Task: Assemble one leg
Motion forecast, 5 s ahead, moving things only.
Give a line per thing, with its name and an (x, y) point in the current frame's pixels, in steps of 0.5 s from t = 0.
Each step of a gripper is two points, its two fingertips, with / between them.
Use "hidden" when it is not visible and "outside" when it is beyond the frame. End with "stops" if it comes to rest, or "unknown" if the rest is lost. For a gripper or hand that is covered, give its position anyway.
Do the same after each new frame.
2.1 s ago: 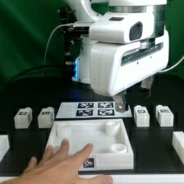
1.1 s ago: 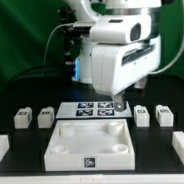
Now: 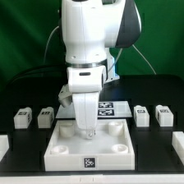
white square tabletop: (90, 145) (89, 148) (88, 148) (111, 153) (132, 156) (140, 156) stops
gripper: (91, 136)/(92, 123) (91, 131)/(91, 128) (91, 130)/(91, 129) (101, 132)/(101, 131) (126, 139)/(126, 138) (134, 138)/(133, 137) (134, 142)/(132, 134) (134, 146)/(131, 131) (134, 146)/(131, 131) (149, 125)/(162, 114) (153, 121)/(177, 112)

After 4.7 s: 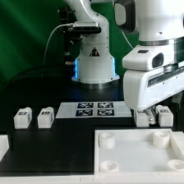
white table leg with tags: (164, 116) (164, 116) (164, 116) (164, 116) (164, 116) (166, 116) (168, 116) (169, 114) (169, 109) (168, 95) (163, 96)
gripper: (156, 121)/(173, 111) (156, 118)/outside (159, 115)/outside (160, 110)/outside (162, 113)/outside (158, 116)/outside (158, 119)/(182, 116) (164, 118)/(176, 117) (164, 118)/(176, 117) (162, 97)/(176, 94) (160, 98)/(175, 95)

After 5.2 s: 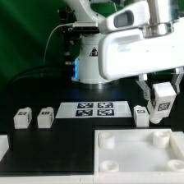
white table leg with tags: (161, 102) (166, 105) (169, 117) (172, 130) (176, 138) (178, 143) (177, 147) stops
gripper: (155, 98)/(170, 95) (159, 96)/(176, 94) (161, 105)/(178, 103) (161, 120)/(179, 117) (168, 127)/outside (170, 137)/outside (166, 141)/outside (158, 143)/outside (158, 144)/outside (162, 142)/outside (161, 146)/outside

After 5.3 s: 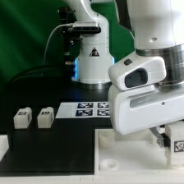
gripper: (168, 144)/outside (169, 145)/outside (170, 143)/outside (180, 141)/outside (161, 140)/outside (158, 143)/outside (172, 140)/outside (174, 139)/outside (181, 139)/outside (171, 136)/outside (163, 140)/outside

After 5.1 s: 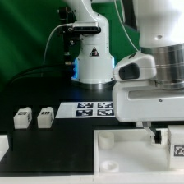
gripper: (162, 141)/outside (160, 146)/outside (171, 142)/outside (174, 141)/outside (174, 138)/outside (163, 140)/outside (159, 146)/outside (168, 144)/outside (169, 140)/outside (178, 139)/(182, 148) (181, 139)/(179, 149)

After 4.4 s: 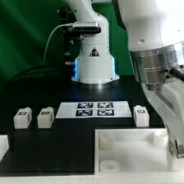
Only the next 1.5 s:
gripper: (176, 140)/(182, 148) (180, 139)/(180, 149) (180, 138)/(179, 150) (175, 126)/outside

